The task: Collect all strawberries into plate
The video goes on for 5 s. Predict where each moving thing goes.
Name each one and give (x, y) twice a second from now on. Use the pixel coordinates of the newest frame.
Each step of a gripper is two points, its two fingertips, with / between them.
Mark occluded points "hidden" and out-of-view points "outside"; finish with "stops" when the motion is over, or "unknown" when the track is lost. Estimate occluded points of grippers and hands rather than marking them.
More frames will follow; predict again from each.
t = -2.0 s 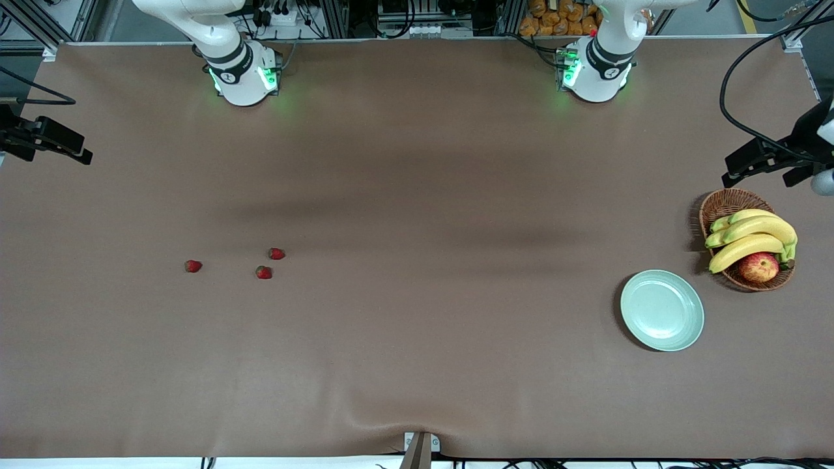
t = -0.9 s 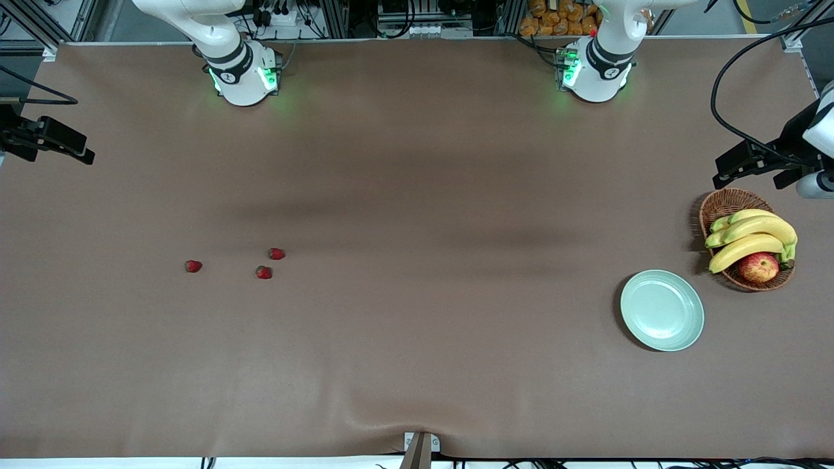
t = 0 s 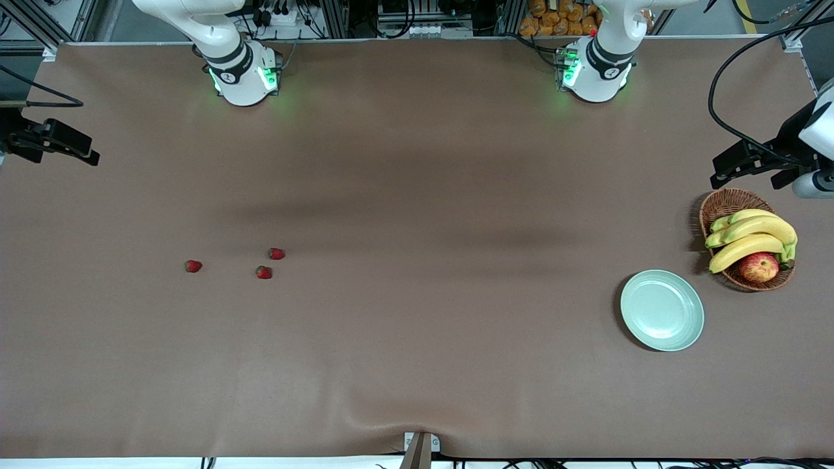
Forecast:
robot's left gripper: (715, 185)/(770, 184) (714, 185)/(770, 185) (712, 187)/(767, 186) (708, 188)/(763, 187) (705, 191)/(759, 191) (703, 191)/(758, 191) stops
robot's right gripper: (45, 159)/(97, 161) (93, 182)/(142, 182) (117, 195)/(163, 194) (147, 209)/(190, 208) (191, 230)/(228, 229) (228, 238)/(263, 235) (241, 243)/(275, 240) (254, 245)/(287, 242) (259, 250)/(291, 248) (266, 249)/(293, 249) (265, 252)/(291, 252)

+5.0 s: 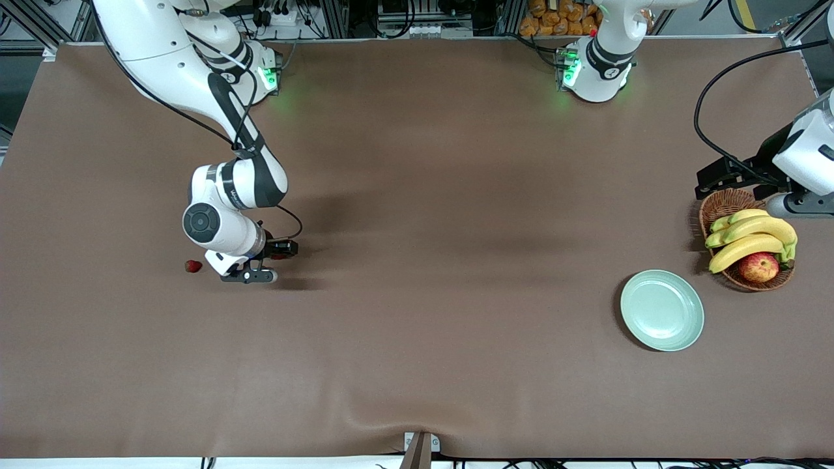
red strawberry: (276, 253) (276, 253) (287, 257) hidden hidden (475, 230) (485, 234) (481, 237) hidden (481, 237) (481, 237)
robot's left gripper: (699, 195)/(752, 195) (699, 195)/(752, 195) (699, 195)/(752, 195) (697, 196)/(750, 196) (695, 198)/(747, 198) (690, 201)/(742, 201) (672, 213)/(720, 214) (640, 236)/(686, 239) (609, 249)/(653, 254) (549, 247)/(591, 252) (500, 240)/(539, 242)
robot's right gripper: (265, 252)/(291, 252) (273, 253)/(285, 253) (281, 255)/(295, 254) (356, 240)/(371, 236) (424, 230)/(437, 225) (473, 231)/(486, 225) (478, 236)/(490, 231) (470, 241)/(490, 232) (440, 267)/(474, 256) (351, 277)/(389, 272) (276, 286)/(314, 280)

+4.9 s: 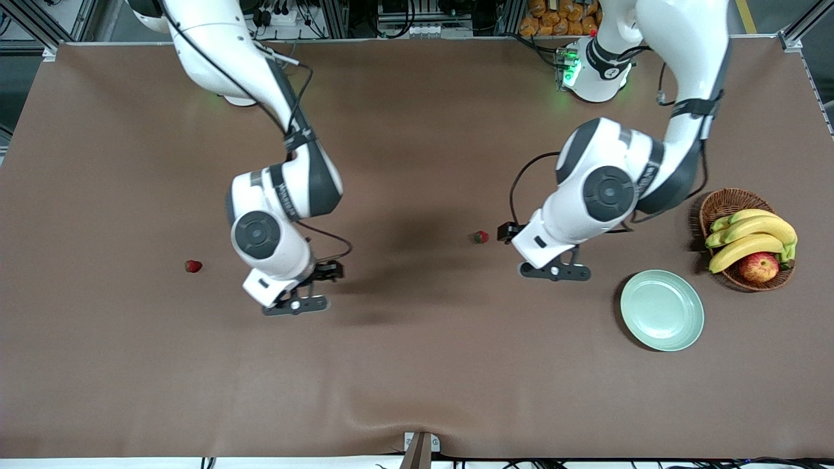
robot's left gripper: (507, 241)/(547, 243) (485, 239)/(522, 240) (464, 234)/(499, 234) (466, 238)/(497, 238) (468, 238)/(495, 239) (468, 237)/(492, 238) (471, 237)/(489, 238) (472, 237)/(488, 238) (474, 238)/(485, 239) (503, 253)/(515, 254) (589, 287)/(601, 289)
robot's right gripper: (293, 283)/(332, 279) (252, 292)/(289, 285) (230, 293)/(266, 284) (238, 280)/(273, 272) (247, 273)/(280, 266) (246, 276)/(279, 269) (256, 275)/(272, 271) stops

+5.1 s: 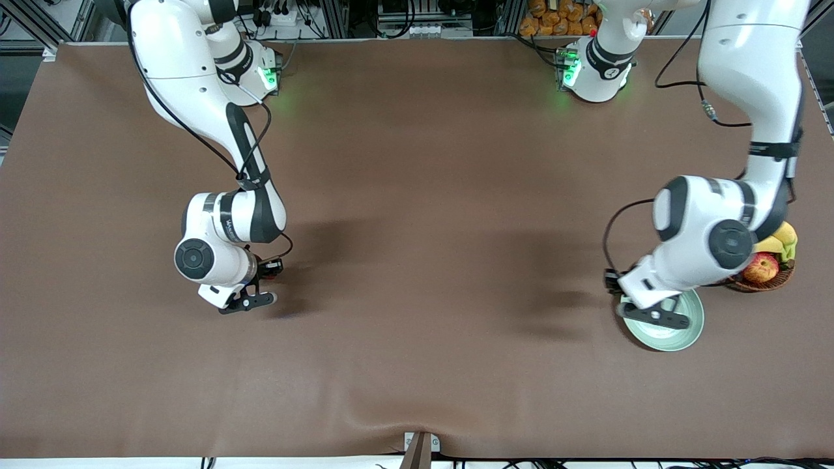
red strawberry: hidden (301, 279) (367, 261) hidden (473, 261) (473, 263) (473, 263) (473, 263) hidden hidden hidden
robot's left gripper: (612, 290)/(624, 292) (659, 294)/(672, 297) (649, 307)/(661, 310) (644, 309)/(674, 317) (639, 310)/(677, 322) (623, 304)/(661, 316) (585, 298)/(623, 308) (508, 280)/(546, 286) (471, 268)/(506, 272) (457, 269)/(490, 271) (455, 269)/(483, 270)
robot's right gripper: (262, 275)/(273, 272) (297, 282)/(308, 278) (374, 262)/(384, 256) (436, 260)/(447, 255) (469, 265)/(479, 259) (466, 270)/(486, 259) (399, 301)/(433, 288) (275, 289)/(312, 283) (167, 278)/(203, 270) (163, 272)/(197, 261) (168, 271)/(200, 262)

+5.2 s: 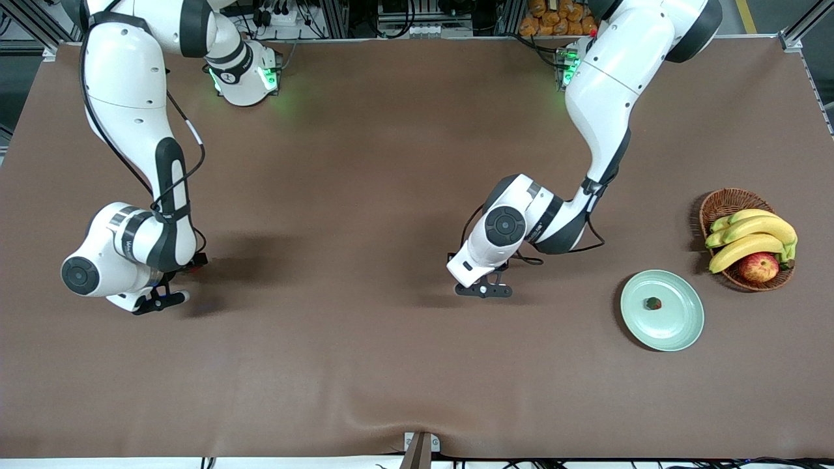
red strawberry: hidden hidden (207, 278) (270, 276) hidden (469, 253) (474, 256) (478, 259) hidden hidden hidden
robot's left gripper: (456, 269)/(482, 270) (461, 268)/(481, 269) (466, 269)/(478, 270) (505, 288)/(518, 289) (575, 308)/(588, 310) (627, 312)/(640, 316) (630, 314)/(651, 320) (622, 312)/(659, 324) (588, 312)/(625, 322) (503, 292)/(540, 299) (460, 269)/(496, 274)
robot's right gripper: (171, 270)/(203, 261) (183, 266)/(200, 261) (203, 277)/(214, 273) (262, 282)/(273, 276) (363, 268)/(375, 261) (445, 260)/(457, 254) (469, 256)/(483, 249) (434, 279)/(467, 265) (311, 288)/(349, 277) (147, 245)/(192, 238) (66, 193)/(117, 190)

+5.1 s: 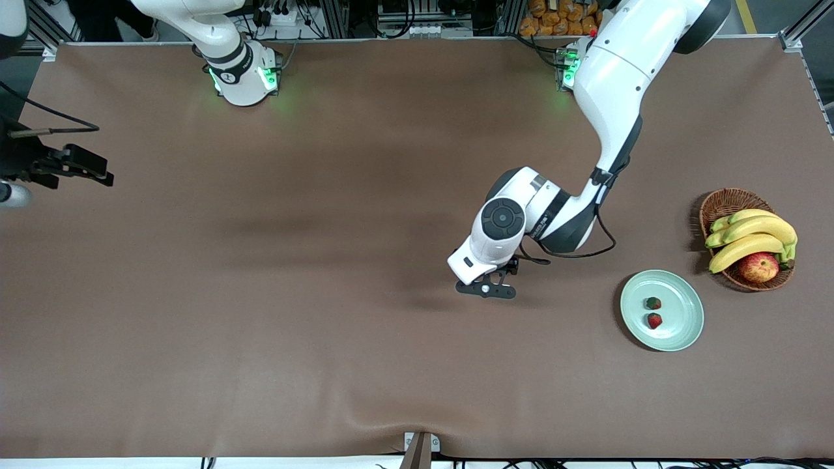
robot's left gripper: (462, 268)/(498, 272) (466, 265)/(499, 269) (469, 263)/(496, 266) (471, 264)/(493, 266) (476, 264)/(486, 265) (481, 269)/(490, 269) (538, 293)/(548, 295) (616, 306)/(627, 310) (638, 300)/(652, 305) (629, 299)/(665, 314) (627, 308)/(666, 321)
robot's right gripper: (60, 184)/(110, 182) (52, 168)/(102, 169) (36, 160)/(86, 164) (23, 156)/(75, 160) (26, 157)/(79, 160) (33, 159)/(85, 161) (37, 159)/(89, 161) (43, 160)/(95, 161) stops

